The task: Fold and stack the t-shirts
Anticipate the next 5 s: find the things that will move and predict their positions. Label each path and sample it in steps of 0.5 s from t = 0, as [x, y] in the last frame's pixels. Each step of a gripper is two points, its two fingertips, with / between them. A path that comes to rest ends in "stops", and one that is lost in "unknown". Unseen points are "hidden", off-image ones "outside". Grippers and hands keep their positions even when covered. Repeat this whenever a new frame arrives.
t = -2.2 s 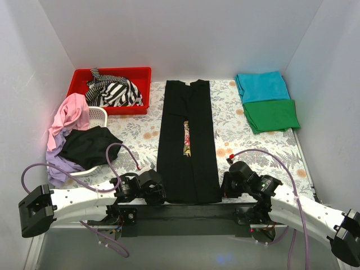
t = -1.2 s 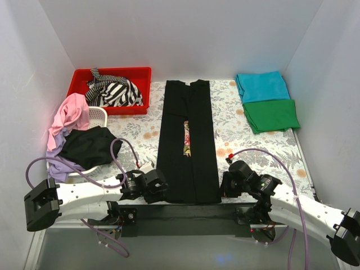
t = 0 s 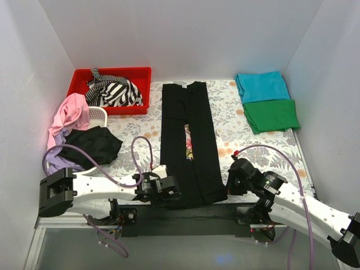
black t-shirt with floral print: [190, 148] [188, 147] [188, 148] [188, 149] [188, 149] [188, 148] [188, 141] [188, 132] [187, 125] stops
robot's left gripper: [167, 204]/[168, 204] [150, 200]/[167, 199] [146, 203]/[164, 202] [152, 203]/[160, 203] [160, 202]/[160, 202] [162, 198]/[162, 198] [163, 179]/[163, 179] [163, 146]/[163, 146] [162, 135]/[162, 135] [162, 131]/[162, 131] [151, 131]/[164, 130]
robot's right gripper: [224, 191]/[224, 191] [217, 185]/[221, 185] [218, 189]/[222, 190] [218, 191]/[224, 192] [220, 193]/[223, 193] [219, 190]/[219, 190] [214, 173]/[214, 173] [213, 150]/[213, 150] [211, 138]/[211, 138] [211, 135]/[211, 135] [211, 128]/[220, 127]

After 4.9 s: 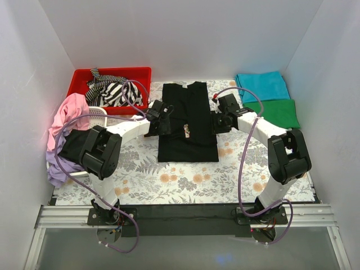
robot's left gripper: [153, 134]/[166, 132] [167, 127]/[178, 126] [170, 144]/[180, 142] [171, 140]/[181, 138] [171, 132]/[181, 131] [166, 111]/[177, 110] [164, 127]/[175, 126] [153, 154]/[166, 151] [161, 157]/[173, 153] [167, 162]/[169, 161] [166, 166]/[166, 166]
robot's right gripper: [210, 133]/[217, 132] [200, 131]/[207, 130] [197, 146]/[203, 145] [197, 151]/[204, 151] [196, 139]/[203, 138] [197, 128]/[206, 126] [208, 118]/[219, 116] [213, 148]/[226, 147] [210, 155]/[220, 157] [208, 157]/[211, 158] [210, 162]/[211, 162]

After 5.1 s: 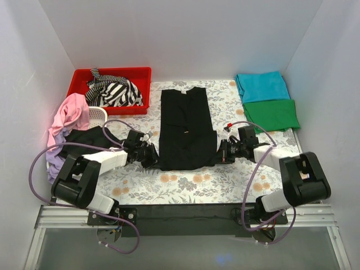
black t-shirt with floral print: [186, 131] [186, 139] [185, 134] [185, 127] [184, 123] [183, 122] [183, 121] [183, 119] [187, 116] [190, 114] [190, 114]
robot's left gripper: [165, 167]/[165, 167] [162, 174]/[162, 174] [166, 145]/[166, 145] [165, 113]/[165, 113] [163, 109]/[170, 105] [162, 96]/[169, 93] [171, 113]/[176, 110] [166, 107]/[173, 105] [156, 101]/[165, 100] [171, 105]/[178, 104] [173, 119]/[180, 118]
robot's right gripper: [210, 162]/[211, 162] [213, 175]/[213, 175] [211, 147]/[211, 147] [205, 115]/[205, 115] [199, 103]/[207, 104] [198, 89]/[206, 89] [190, 108]/[197, 108] [196, 105]/[204, 106] [206, 102]/[216, 101] [194, 101]/[202, 99] [193, 123]/[201, 122]

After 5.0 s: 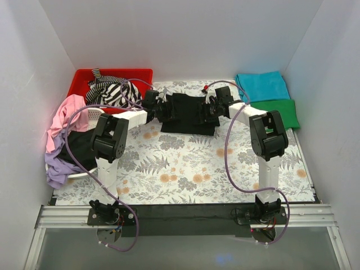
black t-shirt with floral print: [190, 114] [193, 127] [196, 135] [195, 134] [195, 133] [195, 133] [194, 133] [192, 132] [194, 124] [197, 112] [200, 100]
robot's left gripper: [173, 120]/[180, 118] [176, 138]/[184, 137] [170, 119]/[180, 119] [172, 127]/[181, 127] [173, 117]/[182, 117] [164, 132]/[173, 131] [165, 138]/[174, 137] [166, 137]/[175, 136] [169, 136]/[177, 135] [160, 136]/[170, 134] [157, 128]/[171, 125]
robot's right gripper: [193, 123]/[201, 122] [201, 141]/[211, 140] [206, 130]/[217, 127] [206, 131]/[217, 129] [211, 121]/[223, 119] [213, 140]/[226, 138] [208, 139]/[218, 139] [202, 138]/[213, 138] [202, 135]/[203, 135] [202, 124]/[203, 124] [215, 89]/[216, 89]

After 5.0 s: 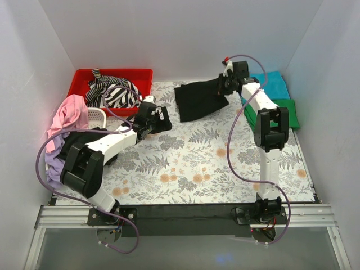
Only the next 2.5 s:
black t-shirt with floral print: [200, 100] [245, 83] [254, 82] [259, 81] [263, 83] [265, 85]
robot's left gripper: [157, 127]/[171, 125] [161, 134]/[175, 132] [163, 134]/[177, 133] [164, 136]/[178, 135] [164, 137]/[178, 135] [158, 133]/[173, 131]
robot's right gripper: [214, 92]/[214, 92] [258, 77]/[259, 77] [276, 71]/[276, 71] [282, 79]/[285, 80] [271, 83]/[289, 84] [238, 66]/[258, 65]

